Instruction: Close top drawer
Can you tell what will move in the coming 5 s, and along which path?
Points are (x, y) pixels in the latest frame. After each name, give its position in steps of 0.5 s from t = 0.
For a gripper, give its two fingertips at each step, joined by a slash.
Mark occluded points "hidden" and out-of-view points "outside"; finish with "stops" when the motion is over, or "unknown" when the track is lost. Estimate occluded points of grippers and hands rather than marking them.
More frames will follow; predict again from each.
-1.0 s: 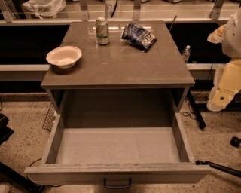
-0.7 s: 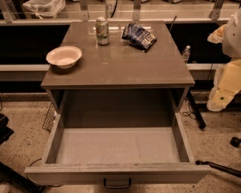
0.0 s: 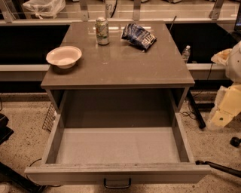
gray drawer with black handle: (118, 137) (118, 137) (118, 137) (118, 137) (118, 137) (118, 137) (118, 137) (118, 135) (118, 130) (118, 124) (118, 118)
white gripper with yellow fingers: (213, 57)/(211, 60) (222, 79)/(221, 82) (228, 112)/(228, 114) (222, 140)/(222, 143) (208, 160)/(208, 163) (195, 183)/(195, 185) (182, 191)/(182, 191) (170, 184)/(171, 188) (162, 168)/(163, 175) (153, 157)/(153, 161) (146, 147)/(146, 150)

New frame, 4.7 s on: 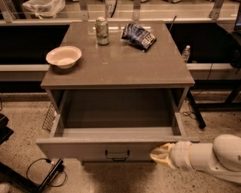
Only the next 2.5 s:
gray drawer with black handle: (118, 121) (118, 116) (118, 111) (118, 106) (118, 102) (118, 100)
white gripper with yellow fingers: (151, 153)/(151, 156) (144, 144)/(143, 147) (137, 134)/(137, 137) (132, 124)/(131, 127) (125, 117)/(125, 120) (121, 112)/(121, 115)

